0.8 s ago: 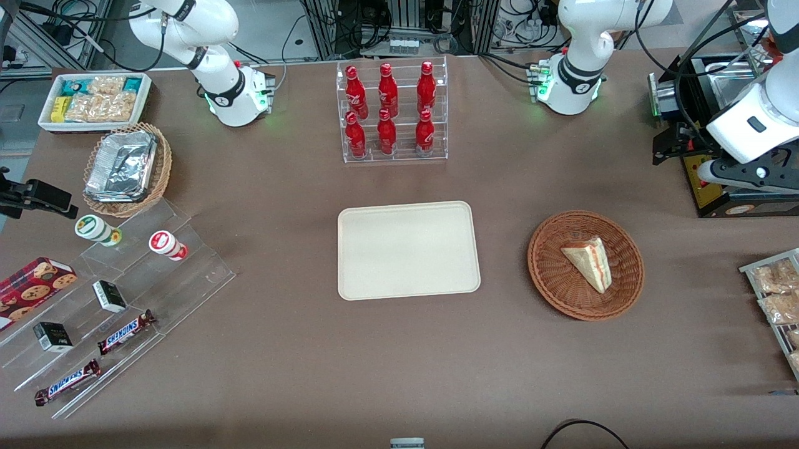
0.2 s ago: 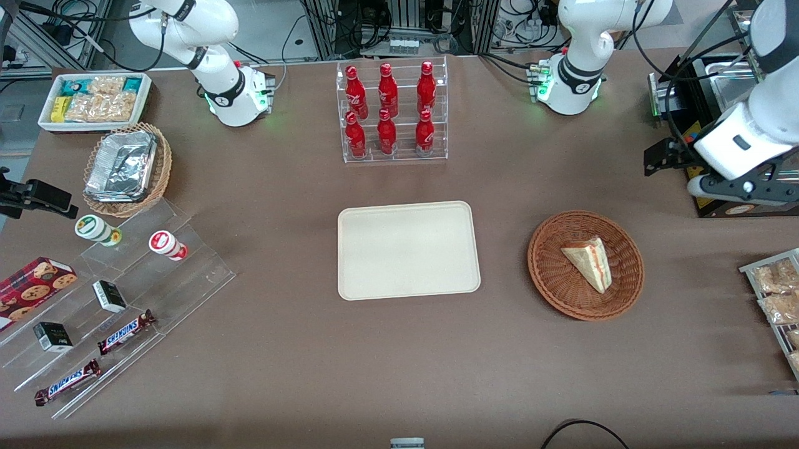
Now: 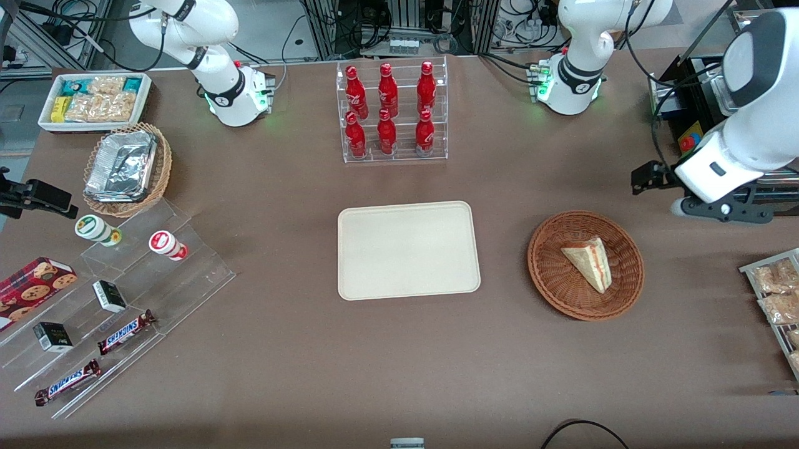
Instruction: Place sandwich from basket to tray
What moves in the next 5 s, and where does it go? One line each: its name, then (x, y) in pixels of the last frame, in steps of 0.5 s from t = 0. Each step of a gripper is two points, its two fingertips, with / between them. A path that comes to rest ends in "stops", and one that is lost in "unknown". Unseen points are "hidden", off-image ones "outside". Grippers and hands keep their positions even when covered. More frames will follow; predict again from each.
triangular sandwich: (589, 262) (589, 262) (589, 262) (589, 262) (589, 262) (589, 262) (588, 260) (583, 256) (579, 251) (559, 247) (493, 246)
gripper: (637, 190)/(684, 195) (615, 224)/(657, 229) (602, 235)/(641, 237) (596, 251)/(626, 236) (590, 259)/(613, 236) (582, 261)/(604, 238) (578, 265)/(600, 243) (579, 262)/(594, 247) (585, 247)/(593, 240) (557, 236)/(562, 233) (486, 226)/(492, 225)

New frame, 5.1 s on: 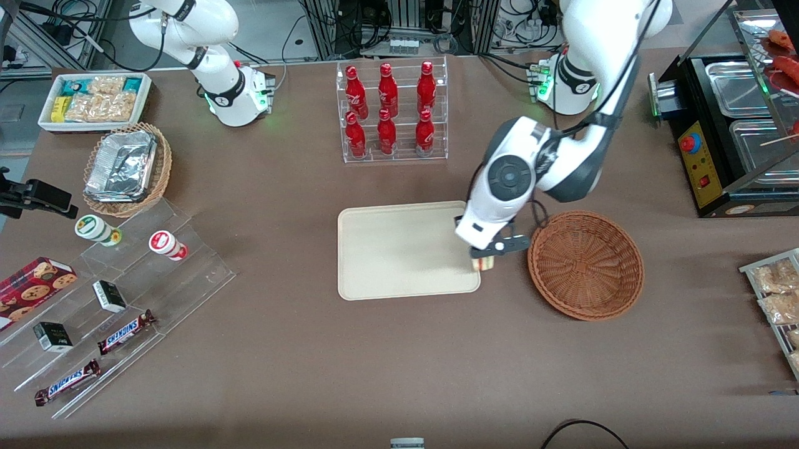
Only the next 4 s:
triangular sandwich: (482, 246) (423, 252) (411, 253) stops
gripper: (475, 227)/(481, 226) (418, 237)/(423, 236) (404, 241)/(410, 239) (405, 240)/(410, 238) (387, 244)/(415, 237) (395, 219)/(434, 214) (481, 227)/(522, 230) (574, 201)/(619, 213) (621, 172)/(669, 185)

